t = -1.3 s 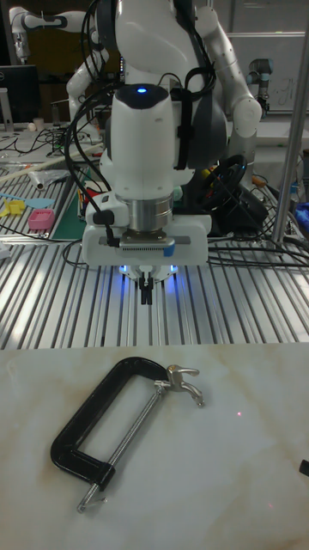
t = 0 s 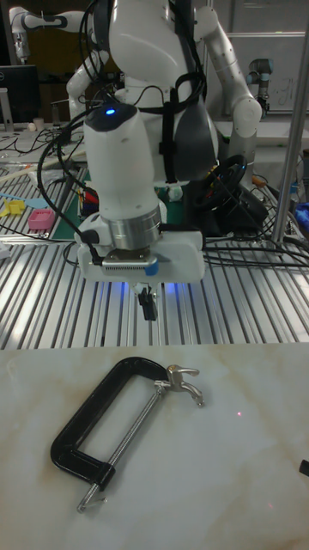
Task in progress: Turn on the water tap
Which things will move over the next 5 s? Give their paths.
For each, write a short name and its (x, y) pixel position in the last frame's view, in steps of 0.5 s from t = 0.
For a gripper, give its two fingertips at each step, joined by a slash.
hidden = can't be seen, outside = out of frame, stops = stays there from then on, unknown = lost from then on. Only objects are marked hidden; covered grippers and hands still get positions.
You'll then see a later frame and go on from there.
robot gripper: (148, 319)/(154, 320) (146, 333)/(152, 334) (145, 334)/(152, 335) (146, 334)/(152, 336) (150, 339)/(156, 341) (158, 352)/(164, 354) (166, 370)/(172, 372) (174, 389)/(179, 390) stops

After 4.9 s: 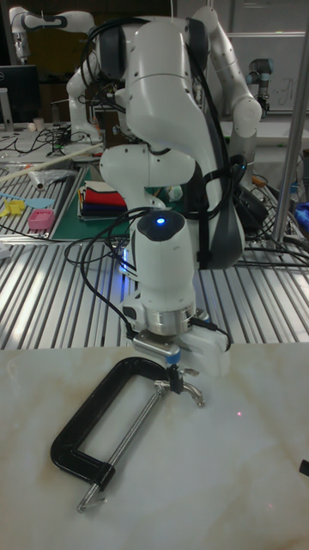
silver tap handle: (182, 371) (182, 371) (182, 371) (182, 370) (182, 369) (182, 366) (179, 365) (176, 364) stops
robot gripper: (174, 391)/(179, 393) (176, 389)/(182, 391) (179, 386)/(185, 388) (183, 382)/(187, 384) (185, 379)/(190, 381) (186, 375)/(191, 377) (186, 370)/(191, 372) (187, 364)/(192, 366) (190, 357)/(195, 359) (193, 351)/(198, 353) (188, 334)/(193, 336)

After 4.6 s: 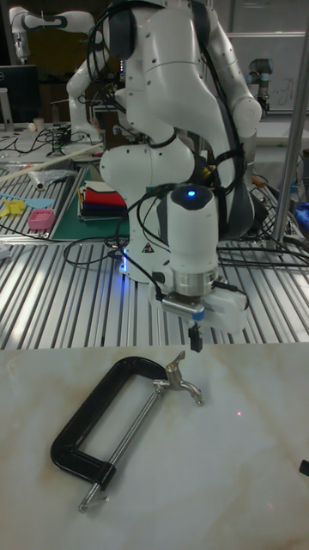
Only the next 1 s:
robot gripper: (194, 350)/(198, 352) (187, 330)/(192, 332) (181, 311)/(186, 312)

